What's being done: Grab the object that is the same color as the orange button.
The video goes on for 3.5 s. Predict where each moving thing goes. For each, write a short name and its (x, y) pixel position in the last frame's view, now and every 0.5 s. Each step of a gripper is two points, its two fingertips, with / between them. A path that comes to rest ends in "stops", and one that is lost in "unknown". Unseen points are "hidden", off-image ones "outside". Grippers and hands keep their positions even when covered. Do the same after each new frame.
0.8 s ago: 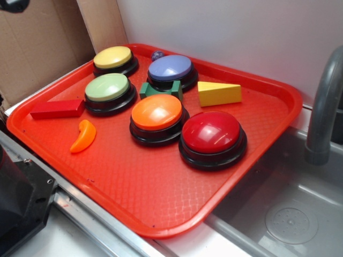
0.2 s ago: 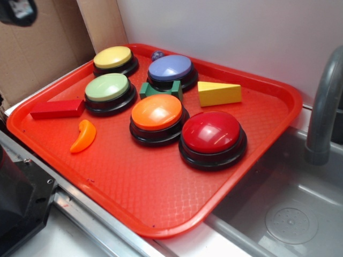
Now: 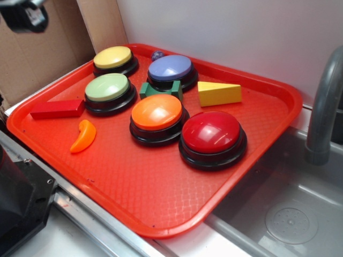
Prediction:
orange toy pepper slice: (85, 137) (85, 137) (85, 137) (85, 137) (85, 137) (81, 137) (80, 137) (74, 118)
robot's right gripper: outside/(36, 34) (16, 75)/(62, 69) (39, 110)/(82, 101) (60, 134)/(100, 126) (67, 140)/(105, 132) (73, 142)/(101, 135) (76, 139)/(97, 134) (72, 124)/(92, 120)

